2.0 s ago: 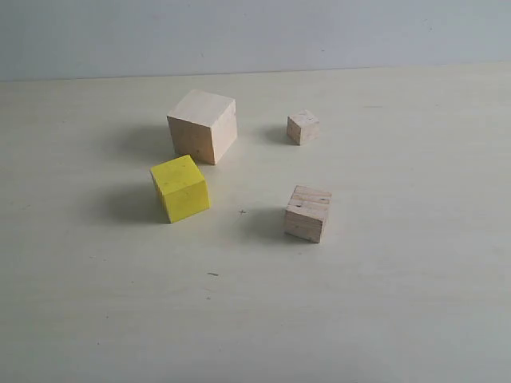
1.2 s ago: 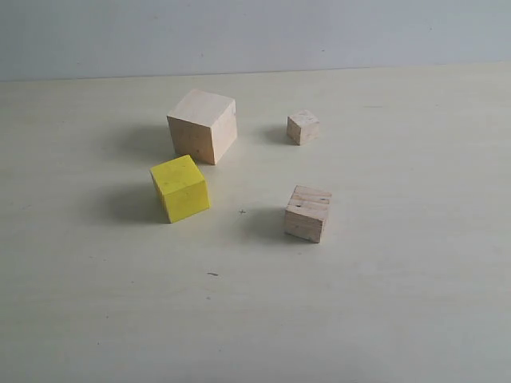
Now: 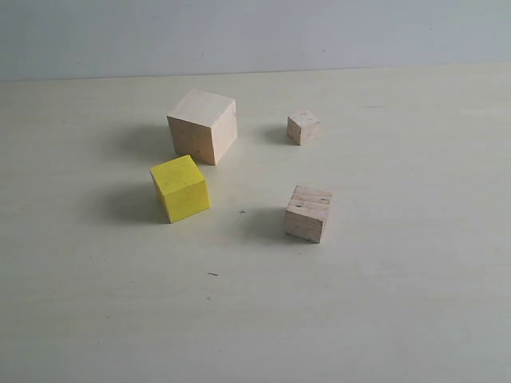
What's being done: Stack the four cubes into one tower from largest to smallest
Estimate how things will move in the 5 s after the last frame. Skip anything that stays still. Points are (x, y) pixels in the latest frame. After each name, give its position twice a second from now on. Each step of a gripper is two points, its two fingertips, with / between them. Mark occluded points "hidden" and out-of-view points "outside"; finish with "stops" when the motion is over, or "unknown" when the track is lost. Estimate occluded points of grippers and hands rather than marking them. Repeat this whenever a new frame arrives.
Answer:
large wooden cube: (203, 126) (203, 126) (203, 126) (203, 126) (203, 126) (203, 126) (202, 126) (202, 127) (211, 133) (231, 150) (245, 168)
robot's left gripper: outside outside (7, 94)/(8, 95) (46, 146)/(47, 146) (70, 88)/(109, 97) (128, 34)/(171, 34) (155, 67)/(192, 68) (167, 80)/(202, 76) (190, 99)/(224, 93) (226, 122)/(262, 122) (235, 135)/(270, 139)
robot's right gripper: outside outside (506, 112)/(506, 112) (506, 80)/(507, 80) (467, 111)/(467, 111) (440, 139)/(441, 140) (439, 139)/(440, 139) (437, 139)/(437, 139) (437, 139)/(437, 139) (437, 141)/(437, 141) (437, 151)/(437, 151)

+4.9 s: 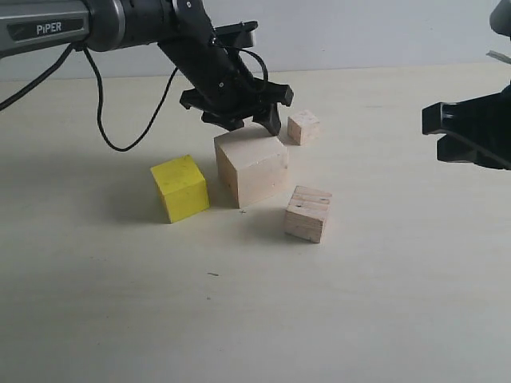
large wooden cube: (252, 165) (225, 178) (219, 182) (219, 182) (219, 182) (228, 176) (231, 171) (230, 169) (230, 169) (230, 171) (231, 174)
yellow cube: (180, 188) (168, 194) (161, 199) stops
robot's left gripper: (238, 134)/(275, 136) (209, 131)/(241, 142) (191, 106)/(225, 120) (145, 144)/(178, 163) (147, 159)/(175, 181) (165, 153)/(192, 174) (166, 133)/(192, 156) (159, 114)/(185, 139) (177, 69)/(205, 91) (189, 99)/(216, 120) (197, 114)/(221, 136)
robot's right gripper: (437, 149)/(437, 149) (437, 151)/(437, 151) (437, 153)/(437, 153) (436, 156)/(436, 156) (435, 157)/(435, 157) stops

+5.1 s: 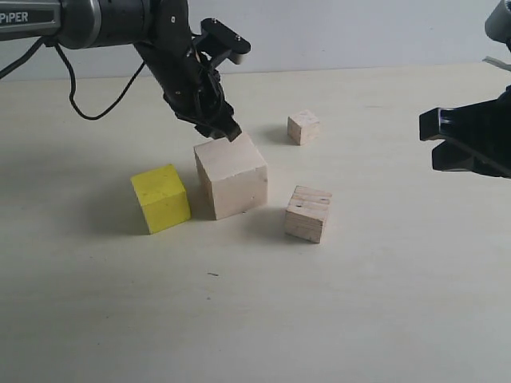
robot's left gripper: (200, 114)/(223, 136) (218, 110)/(240, 132) (228, 112)/(250, 135) (213, 113)/(234, 135) (209, 113)/(229, 136) (211, 112)/(229, 137) (222, 111)/(239, 136) (228, 115)/(244, 138) (227, 109)/(243, 132) (171, 43)/(192, 64) (101, 99)/(128, 114)

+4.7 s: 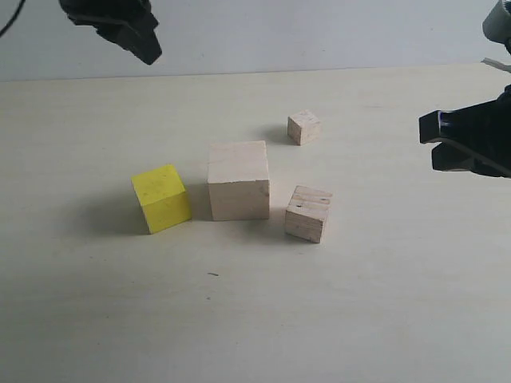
yellow cube: (161, 199) (161, 199) (161, 199) (161, 196) (161, 193) (161, 191) (152, 117) (192, 109) (208, 117) (224, 125) (233, 133)
robot's left gripper: (130, 42)/(154, 60) (95, 148)/(127, 169) (120, 131)/(145, 172) (145, 154)/(163, 194) (147, 154)/(164, 194) (151, 171)/(165, 204) (141, 97)/(154, 136) (189, 88)/(192, 132) (221, 85)/(223, 124) (226, 109)/(225, 146) (230, 119)/(230, 155)

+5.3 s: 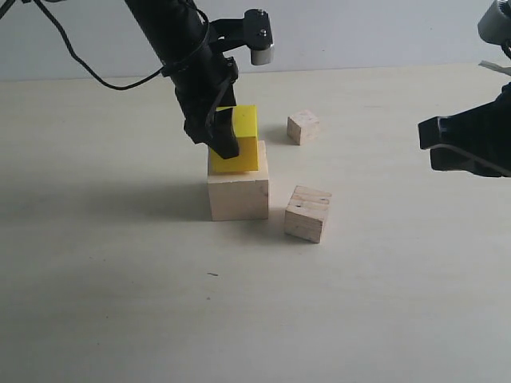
robot's left gripper: (230, 121)/(230, 157) (230, 120)/(231, 156) (229, 119)/(229, 155) (229, 124)/(229, 159) (229, 123)/(228, 160) (233, 121)/(233, 160) (237, 117)/(239, 156) (236, 121)/(237, 159) (236, 119)/(236, 158) (233, 82)/(234, 129) (213, 12)/(213, 13)

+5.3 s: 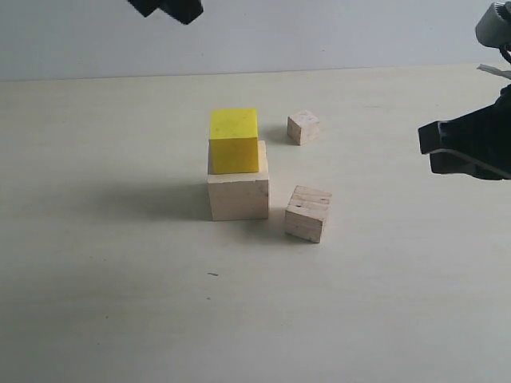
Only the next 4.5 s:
medium wooden cube: (308, 214) (308, 214) (308, 214) (308, 214) (308, 214) (308, 214) (308, 214) (308, 214) (308, 213) (317, 194)
robot's left gripper: (194, 24)/(195, 24) (76, 99)/(77, 100) outside outside outside outside outside (4, 191)/(4, 191) stops
robot's right gripper: (430, 160)/(430, 160) (429, 160)/(430, 160) (429, 151)/(429, 151) (365, 168)/(370, 165) (344, 179)/(368, 145) (322, 194)/(338, 159) (311, 202)/(326, 169) (308, 214)/(323, 182) (308, 223)/(322, 192) (319, 222)/(331, 195)

